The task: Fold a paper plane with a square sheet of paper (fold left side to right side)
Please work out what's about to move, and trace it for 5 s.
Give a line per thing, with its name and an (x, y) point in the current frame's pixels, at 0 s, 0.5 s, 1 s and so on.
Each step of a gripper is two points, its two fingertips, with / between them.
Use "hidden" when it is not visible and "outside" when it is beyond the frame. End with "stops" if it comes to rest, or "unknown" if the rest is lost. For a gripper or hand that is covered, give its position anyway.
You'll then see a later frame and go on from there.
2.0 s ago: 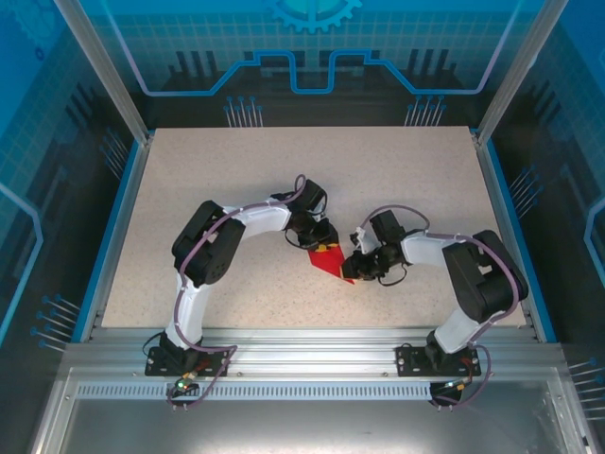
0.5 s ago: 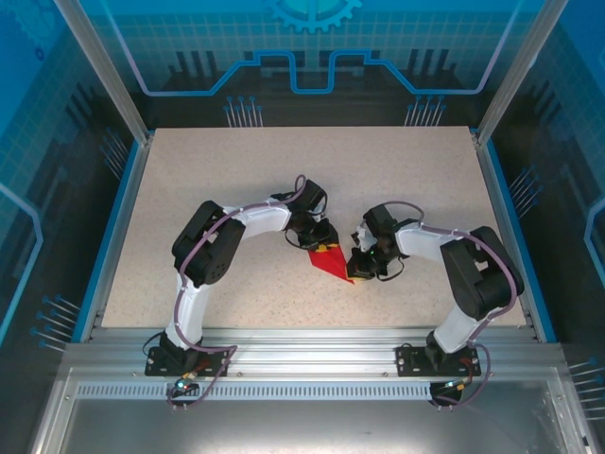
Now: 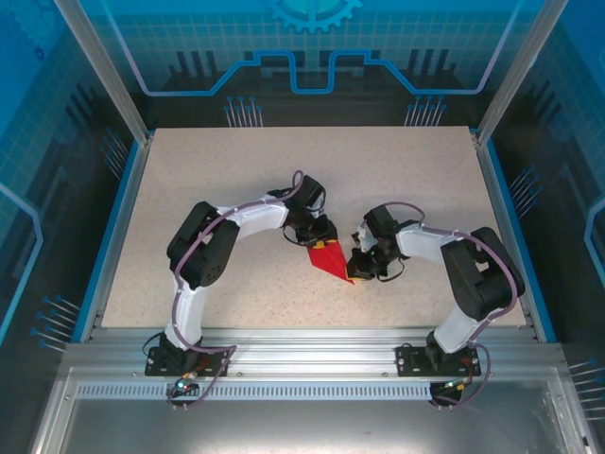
robot's left gripper: (326, 245)/(334, 242) (327, 248)/(334, 245) (337, 263)/(343, 261) (338, 266)/(343, 264) (331, 260)/(336, 257) (322, 247)/(327, 244) (308, 232)/(313, 229) (288, 228)/(294, 225) (327, 244)/(332, 242) stops
robot's right gripper: (349, 278)/(349, 279) (349, 278)/(349, 278) (349, 278)/(349, 278) (349, 278)/(349, 278) (350, 278)/(350, 278) (349, 278)/(350, 278) (350, 278)/(350, 278) (349, 278)/(350, 278) (349, 278)/(350, 278) (351, 276)/(352, 277) (341, 260)/(341, 260)

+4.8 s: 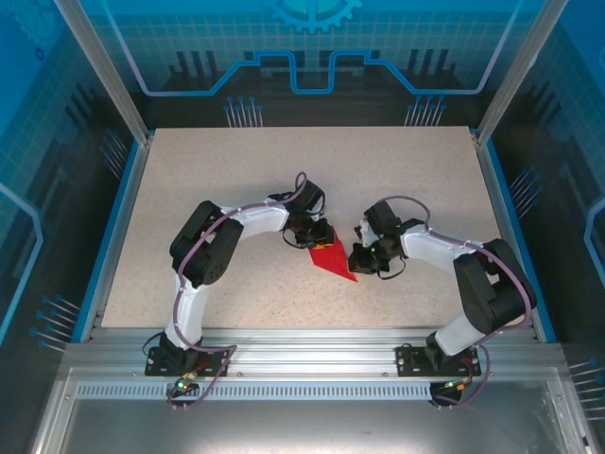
red folded paper: (329, 252) (329, 252) (329, 252) (330, 252) (330, 252) (330, 252) (330, 252) (330, 252) (331, 245) (331, 229) (332, 213)
robot's left gripper: (325, 246)/(330, 245) (325, 246)/(330, 245) (325, 246)/(330, 245) (326, 247)/(331, 246) (326, 247)/(331, 245) (325, 229)/(335, 225) (307, 235)/(318, 229) (323, 242)/(331, 237) (329, 217)/(330, 216) (321, 183)/(322, 183) (326, 181)/(327, 181)
robot's right gripper: (350, 271)/(351, 271) (336, 261)/(336, 261) (339, 264)/(339, 264) (347, 271)/(348, 271) (355, 278)/(356, 278) (361, 270)/(371, 271) (356, 248)/(371, 248) (359, 246)/(375, 246) (368, 228)/(384, 233) (358, 215)/(363, 217) (340, 218)/(341, 218)

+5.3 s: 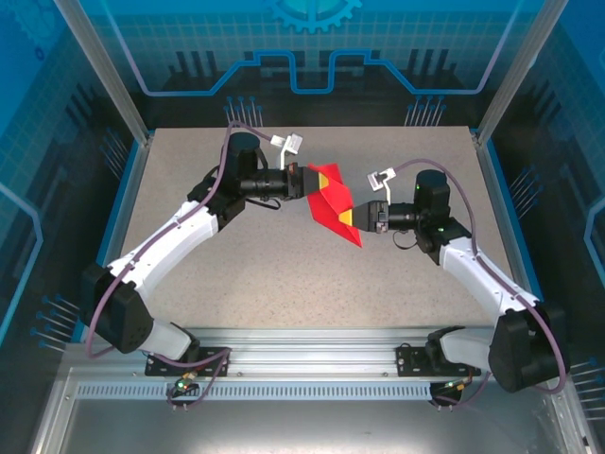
red folded paper: (332, 203) (329, 209) (321, 219) (318, 238) (326, 250) (327, 252) (328, 253) (328, 253) (332, 255) (336, 256) (337, 254)
robot's left gripper: (326, 183)/(327, 183) (307, 191)/(316, 188) (226, 203)/(247, 197) (208, 213)/(231, 205) (208, 213)/(232, 205) (235, 219)/(262, 210) (292, 250)/(312, 243) (318, 246)/(324, 243) (324, 247)/(325, 247) stops
robot's right gripper: (341, 218)/(341, 218) (344, 221)/(345, 221) (333, 231)/(334, 229) (333, 241)/(334, 240) (327, 267)/(330, 254) (315, 279)/(336, 253) (343, 248)/(364, 245) (351, 248)/(365, 250) (348, 242)/(358, 246) (343, 238)/(351, 242) (347, 239)/(347, 240)

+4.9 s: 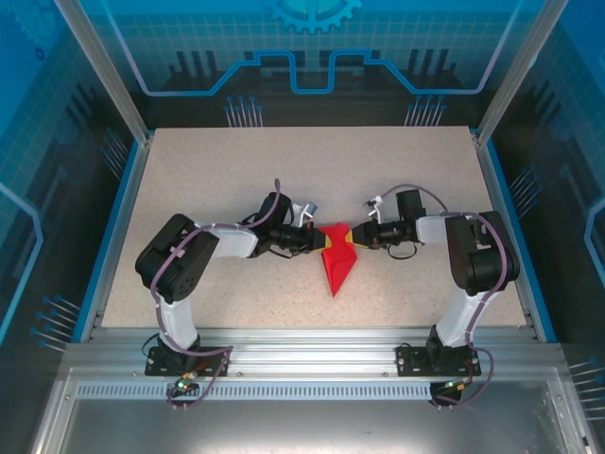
red folded paper: (337, 254) (340, 254) (342, 256) (343, 257) (345, 258) stops
robot's left gripper: (329, 246)/(330, 246) (307, 241)/(317, 238) (329, 262)/(338, 262) (337, 266)/(344, 265) (334, 269)/(339, 268) (335, 269)/(340, 268) (335, 269)/(340, 268) (335, 269)/(340, 268) (334, 269)/(339, 268) (327, 262)/(339, 262) (344, 284)/(357, 290)
robot's right gripper: (346, 240)/(347, 241) (351, 237)/(351, 237) (353, 237)/(353, 237) (354, 241)/(354, 241) (354, 244)/(355, 244) (355, 249)/(365, 255) (359, 261)/(372, 268) (356, 260)/(365, 267) (353, 261)/(354, 261) stops

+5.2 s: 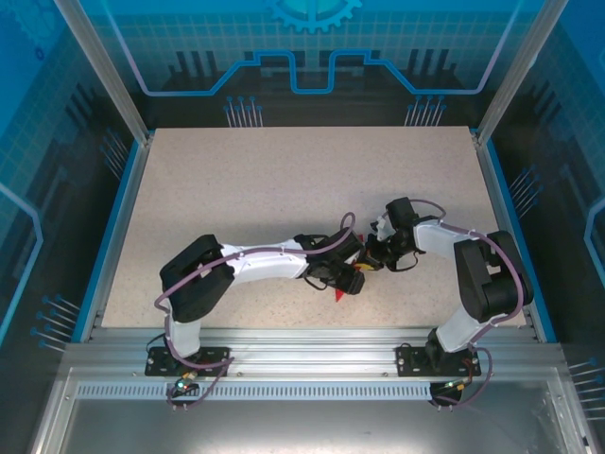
red folded paper: (347, 261) (345, 259) (342, 255) (341, 253) (340, 250) (335, 246) (328, 241) stops
robot's left gripper: (342, 281)/(357, 287) (337, 278)/(352, 285) (332, 281)/(345, 288) (334, 282)/(341, 286) (336, 283)/(338, 284) (332, 279)/(333, 279) (330, 268)/(331, 268) stops
robot's right gripper: (356, 265)/(356, 265) (354, 264)/(354, 264) (349, 255)/(349, 255) (349, 255)/(351, 257) (349, 252)/(357, 257) (357, 243)/(371, 251) (345, 249)/(359, 254) (334, 247)/(347, 251) (329, 243)/(339, 247) (327, 241)/(334, 244) (327, 242)/(334, 245)

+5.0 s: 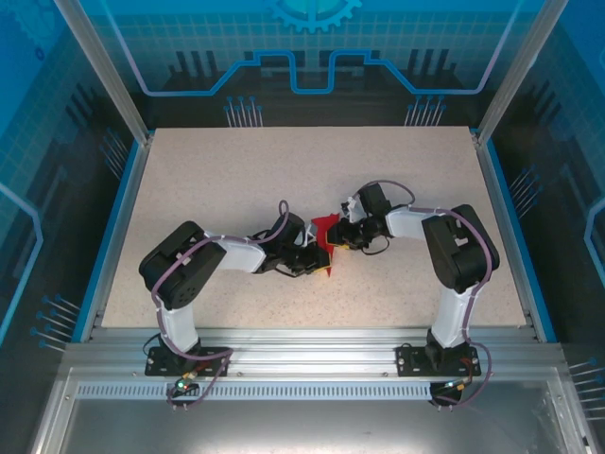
robot's left gripper: (327, 266)/(330, 265) (317, 257)/(322, 254) (314, 237)/(319, 233) (318, 240)/(321, 238) (319, 240)/(321, 238) (318, 239)/(321, 237) (319, 236)/(323, 233) (320, 238)/(325, 234) (322, 237)/(326, 233) (323, 236)/(324, 236) (320, 238)/(321, 237)

